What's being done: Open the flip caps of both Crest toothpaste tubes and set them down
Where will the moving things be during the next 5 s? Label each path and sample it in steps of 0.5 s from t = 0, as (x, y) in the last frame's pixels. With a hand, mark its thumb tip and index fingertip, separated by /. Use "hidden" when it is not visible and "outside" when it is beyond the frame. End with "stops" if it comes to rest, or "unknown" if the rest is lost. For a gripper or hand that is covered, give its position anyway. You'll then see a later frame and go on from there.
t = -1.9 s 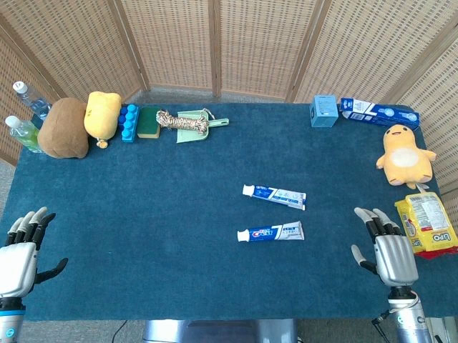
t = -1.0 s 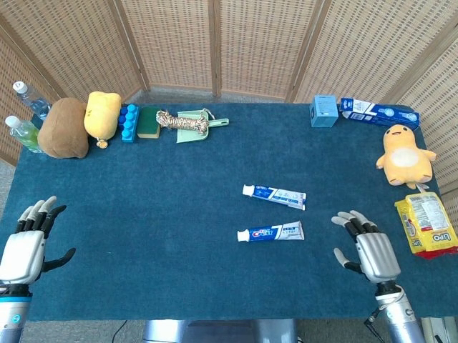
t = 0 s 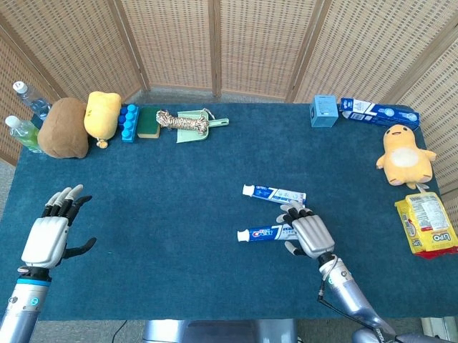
blue Crest toothpaste tube: (272, 232) (272, 232) (272, 232) (271, 235) (270, 237) (272, 237) (274, 238) (271, 241) (263, 246) (254, 248) (250, 252)
left robot hand: (96, 239)/(92, 197) (92, 240)/(87, 198) (89, 241)/(84, 198) (85, 242)/(79, 200) (83, 242)/(76, 200) (85, 243)/(78, 200) (102, 244)/(102, 201) (137, 242)/(145, 203) (177, 239)/(193, 209) (196, 242)/(213, 218) (207, 241)/(223, 222)
right robot hand: (286, 243)/(278, 220) (283, 242)/(274, 219) (283, 242)/(275, 222) (279, 243)/(273, 224) (277, 245)/(273, 228) (279, 245)/(277, 229) (280, 245)/(280, 230) (278, 248)/(279, 232) (270, 252)/(270, 237) (262, 255)/(262, 240) (258, 259)/(257, 244)

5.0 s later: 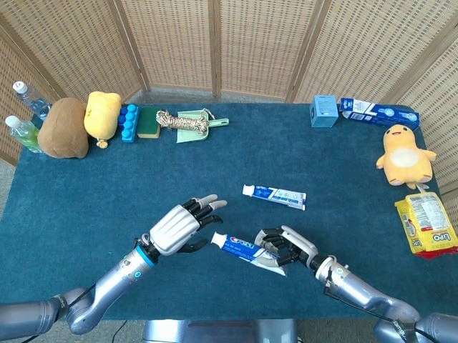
blue Crest toothpaste tube: (250, 252) (247, 253) (242, 254) (242, 255) (243, 255) (246, 257) (247, 259) (246, 262) (251, 258) (273, 251) (277, 251)
left robot hand: (207, 241)/(223, 222) (209, 243)/(225, 223) (207, 245)/(225, 223) (207, 246)/(222, 227) (207, 245)/(219, 230) (206, 242)/(217, 232) (207, 242)/(217, 234) (210, 243)/(219, 236) (208, 237)/(220, 227) (167, 210)/(178, 197) (134, 197)/(143, 182)
right robot hand: (258, 259)/(257, 244) (255, 259)/(254, 243) (251, 260)/(250, 245) (250, 262)/(249, 246) (251, 263)/(250, 247) (253, 264)/(253, 248) (254, 265)/(254, 249) (252, 267)/(252, 252) (255, 263)/(257, 248) (275, 256)/(279, 242) (284, 253)/(281, 237)

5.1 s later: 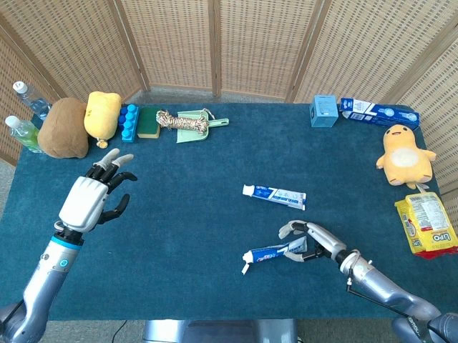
blue and white Crest toothpaste tube: (276, 196) (276, 196) (276, 196) (276, 196) (276, 196) (276, 196) (269, 204) (268, 206) (268, 206) (263, 208) (263, 210)
left robot hand: (128, 195)/(137, 179) (112, 202)/(120, 186) (101, 216)/(109, 199) (99, 218)/(107, 202) (101, 219)/(108, 202) (99, 219)/(107, 203) (99, 219)/(107, 203) (98, 220)/(106, 203) stops
right robot hand: (286, 253)/(281, 236) (289, 240)/(284, 215) (287, 221)/(283, 191) (280, 211)/(277, 184) (283, 206)/(280, 181) (282, 209)/(280, 186) (276, 217)/(273, 195) (276, 218)/(273, 196) (277, 216)/(275, 196) (272, 217)/(271, 199) (268, 219)/(270, 205)

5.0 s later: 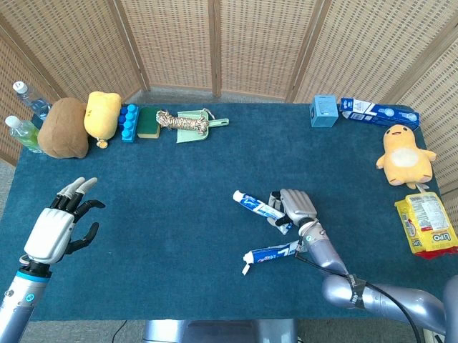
blue and white Crest toothpaste tube: (263, 210) (264, 217) (266, 218) (263, 223) (256, 229) (248, 236) (242, 239) (241, 240) (243, 239) stops
left robot hand: (97, 223)/(105, 207) (116, 221)/(125, 206) (141, 221)/(152, 206) (169, 221)/(183, 201) (182, 221)/(197, 199) (196, 224)/(209, 204) (204, 227)/(215, 211) (206, 228)/(213, 216) stops
right robot hand: (268, 219)/(270, 205) (268, 226)/(272, 211) (272, 227)/(275, 212) (270, 232)/(273, 217) (265, 239)/(267, 223) (257, 246)/(258, 229) (251, 250)/(252, 232) (250, 249)/(251, 233) (251, 248)/(252, 232) (253, 246)/(254, 230) (254, 244)/(255, 229)

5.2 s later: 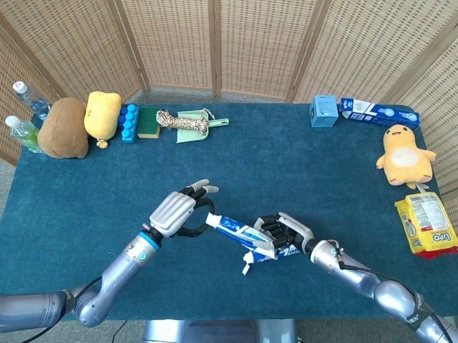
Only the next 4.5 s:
blue and white Crest toothpaste tube: (244, 235) (246, 231) (250, 228) (250, 227) (258, 224) (270, 217) (269, 207) (264, 204) stops
left robot hand: (207, 224)/(212, 213) (205, 223)/(207, 215) (205, 224)/(206, 217) (203, 224)/(206, 214) (178, 215)/(186, 196) (138, 208)/(144, 186) (110, 209)/(114, 186) (98, 213)/(101, 187) (82, 223)/(84, 197) (65, 232)/(66, 205)
right robot hand: (254, 243)/(255, 228) (256, 239)/(258, 225) (257, 235)/(260, 222) (257, 234)/(260, 221) (265, 232)/(268, 219) (277, 224)/(280, 213) (280, 213)/(281, 201) (284, 204)/(283, 190) (303, 206)/(302, 191) (321, 210)/(318, 201)

